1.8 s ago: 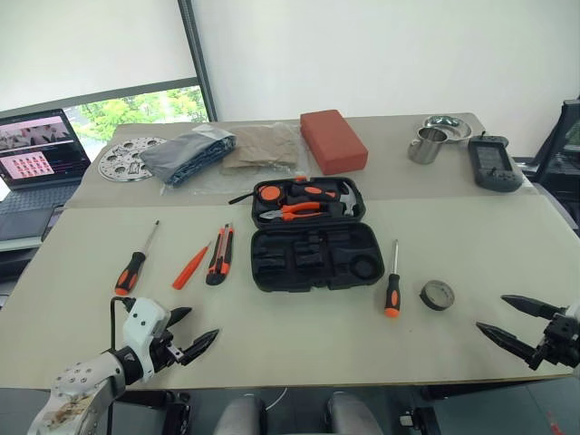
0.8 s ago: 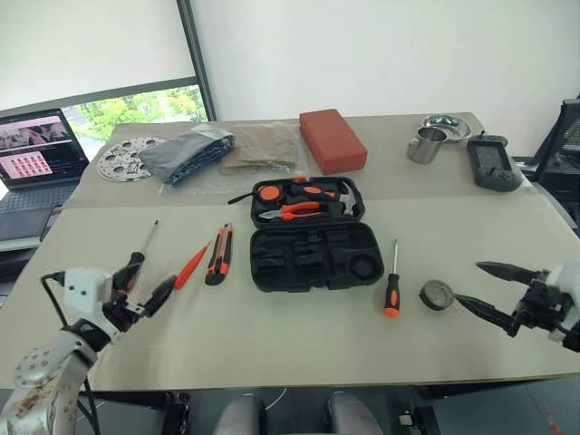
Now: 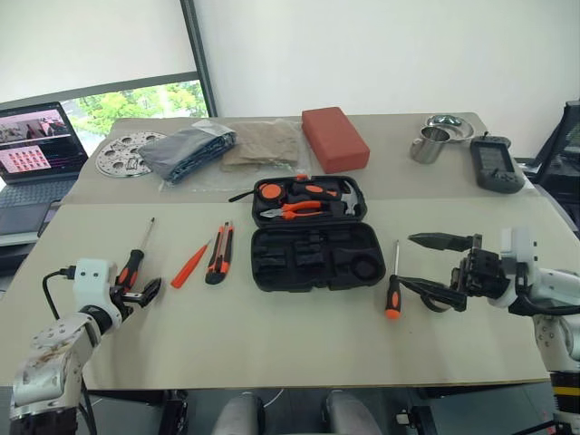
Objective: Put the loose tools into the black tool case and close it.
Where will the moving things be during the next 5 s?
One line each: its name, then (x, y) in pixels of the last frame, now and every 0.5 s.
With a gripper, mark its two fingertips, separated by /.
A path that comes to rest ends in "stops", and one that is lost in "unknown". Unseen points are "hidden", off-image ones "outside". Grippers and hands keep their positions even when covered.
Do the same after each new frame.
black and orange screwdriver: (134, 264) (134, 264) (132, 262) (127, 259) (157, 231) (232, 200) (279, 219) (292, 228) (295, 232) (298, 236) (298, 236)
left gripper: (118, 275)/(161, 278) (116, 275)/(155, 275) (121, 276)/(139, 275) (115, 273)/(133, 272) (144, 241)/(160, 245) (216, 202)/(225, 216) (258, 216)/(263, 231) (273, 222)/(275, 236) (278, 218)/(279, 236) (291, 198)/(292, 219) (298, 216)/(300, 229)
right gripper: (408, 237)/(395, 277) (409, 238)/(396, 277) (408, 238)/(396, 277) (408, 237)/(400, 278) (417, 237)/(410, 278) (449, 246)/(438, 285) (476, 259)/(461, 296) (475, 256)/(461, 294) (472, 256)/(458, 294) stops

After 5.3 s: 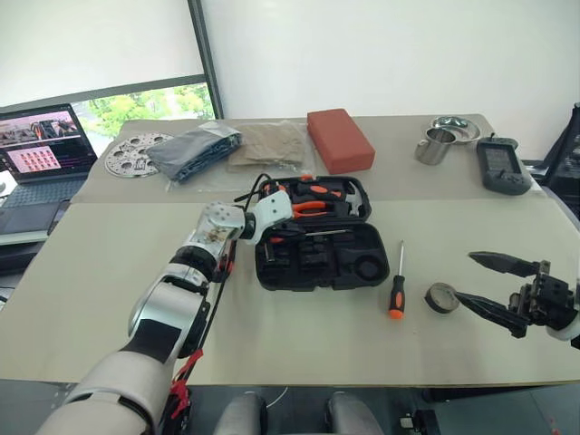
black and orange screwdriver: (298, 236) (297, 236) (296, 237) (296, 237) (296, 237) (296, 237) (296, 237) (291, 235) (286, 235) stops
black and orange screwdriver: (394, 285) (394, 285) (394, 285) (394, 285) (394, 285) (394, 285) (394, 285) (401, 259) (379, 241) (319, 238) (311, 239)
black tape roll: (438, 295) (438, 295) (438, 295) (438, 295) (437, 295) (435, 290) (431, 275) (429, 273) stops
black tool case: (315, 237) (315, 237) (315, 237) (315, 237) (315, 237) (315, 237) (315, 237) (310, 235) (306, 234) stops
left gripper: (304, 228)/(304, 236) (304, 230)/(305, 237) (304, 230)/(304, 236) (294, 210)/(294, 226) (271, 218)/(268, 261) (270, 233)/(261, 278) (271, 232)/(262, 279) (271, 233)/(261, 282) (254, 235)/(251, 282) (219, 237)/(229, 280) (207, 234)/(220, 276)
right gripper: (468, 254)/(454, 293) (465, 255)/(451, 293) (464, 255)/(449, 293) (448, 259)/(427, 291) (431, 268)/(403, 289) (421, 283)/(392, 295) (401, 285)/(378, 294) (412, 264)/(395, 271) (391, 244)/(379, 253) (330, 230)/(328, 244) (320, 227)/(321, 247)

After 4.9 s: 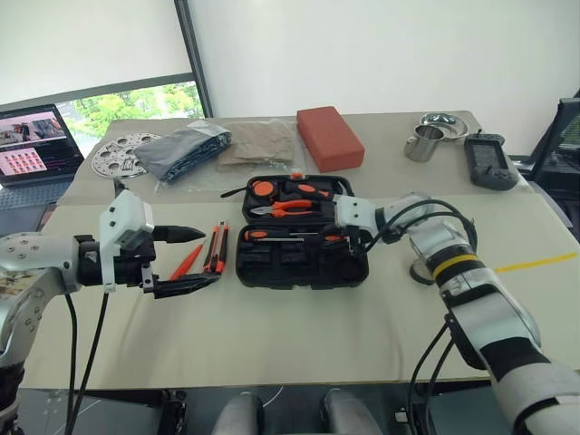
orange voltage tester pen: (188, 264) (188, 264) (188, 264) (188, 264) (188, 264) (188, 264) (188, 264) (188, 264) (187, 262) (187, 260) (212, 252)
left gripper: (207, 235)/(220, 276) (208, 232)/(220, 275) (210, 231)/(221, 275) (213, 228)/(225, 270) (214, 229)/(225, 272) (208, 233)/(223, 273) (180, 247)/(205, 274) (156, 263)/(188, 278) (165, 264)/(187, 275) (174, 266)/(186, 272) (200, 253)/(208, 260)
right gripper: (320, 231)/(320, 245) (322, 216)/(324, 255) (314, 203)/(306, 219) (306, 227)/(307, 237) (305, 228)/(306, 237) (311, 235)/(312, 243) (341, 232)/(333, 255) (380, 241)/(370, 275) (407, 244)/(396, 282) (435, 246)/(422, 288) (444, 250)/(431, 292)

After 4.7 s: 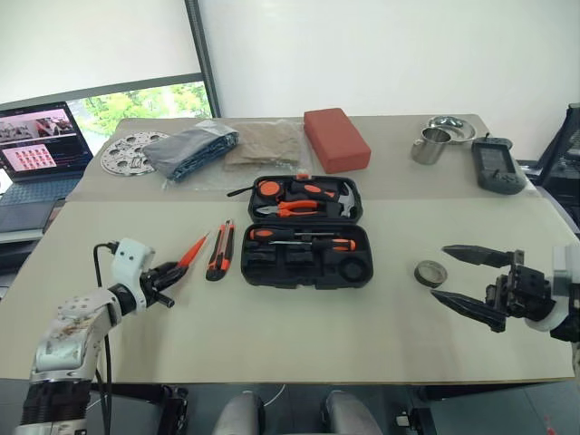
orange voltage tester pen: (188, 256) (228, 248) (268, 240) (281, 243) (283, 247) (277, 247) (278, 248) stops
left gripper: (178, 263)/(188, 267) (214, 247)/(221, 255) (251, 232)/(254, 243) (266, 233)/(268, 247) (267, 238)/(269, 251) (261, 237)/(264, 250) (273, 216)/(276, 237) (284, 217)/(286, 236) (289, 243)/(289, 250) (277, 230)/(279, 238) (232, 194)/(249, 208)
right gripper: (442, 248)/(430, 291) (446, 251)/(432, 293) (450, 254)/(435, 295) (452, 253)/(437, 295) (454, 253)/(439, 295) (456, 256)/(441, 296) stops

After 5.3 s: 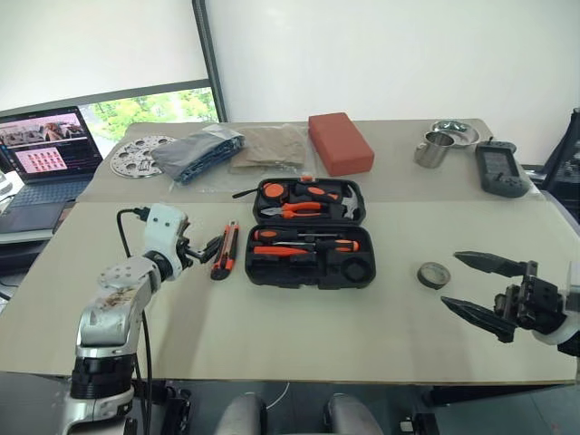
orange and black utility knife: (220, 255) (220, 255) (224, 252) (224, 252) (215, 241) (240, 235) (268, 252) (293, 265) (300, 271) stops
left gripper: (190, 223)/(223, 237) (198, 236)/(227, 254) (208, 256)/(237, 261) (208, 259)/(236, 261) (204, 251)/(222, 253) (223, 239)/(238, 247) (247, 248)/(256, 260) (267, 255)/(271, 270) (276, 260)/(279, 278) (293, 255)/(296, 266) (314, 251)/(315, 257)
right gripper: (453, 254)/(440, 297) (440, 253)/(430, 296) (439, 254)/(429, 298) (439, 255)/(428, 298) (439, 255)/(428, 298) (441, 257)/(430, 300) (444, 260)/(433, 303) (447, 263)/(435, 304) (447, 263)/(435, 307) stops

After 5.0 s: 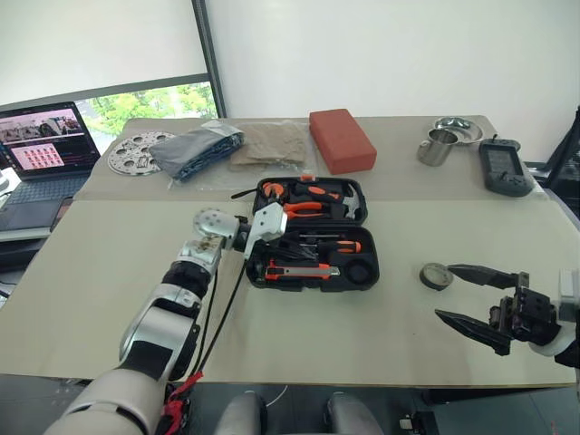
black tape roll: (431, 274) (431, 274) (431, 274) (431, 274) (431, 274) (431, 274) (432, 275) (391, 253) (358, 264) (356, 270) (356, 270)
left gripper: (314, 251)/(315, 257) (312, 261)/(313, 267) (313, 261)/(313, 268) (313, 259)/(312, 266) (305, 241)/(304, 257) (283, 237)/(271, 287) (289, 236)/(278, 289) (268, 235)/(263, 286) (244, 240)/(248, 290) (234, 229)/(244, 274) (229, 212)/(246, 251)
right gripper: (447, 267)/(434, 311) (448, 272)/(435, 315) (449, 273)/(436, 316) (448, 272)/(434, 314) (443, 267)/(426, 302) (431, 266)/(420, 296) (430, 276)/(429, 283) (390, 257)/(387, 263) (357, 266)/(356, 276) (356, 257)/(352, 277) (355, 236)/(346, 262)

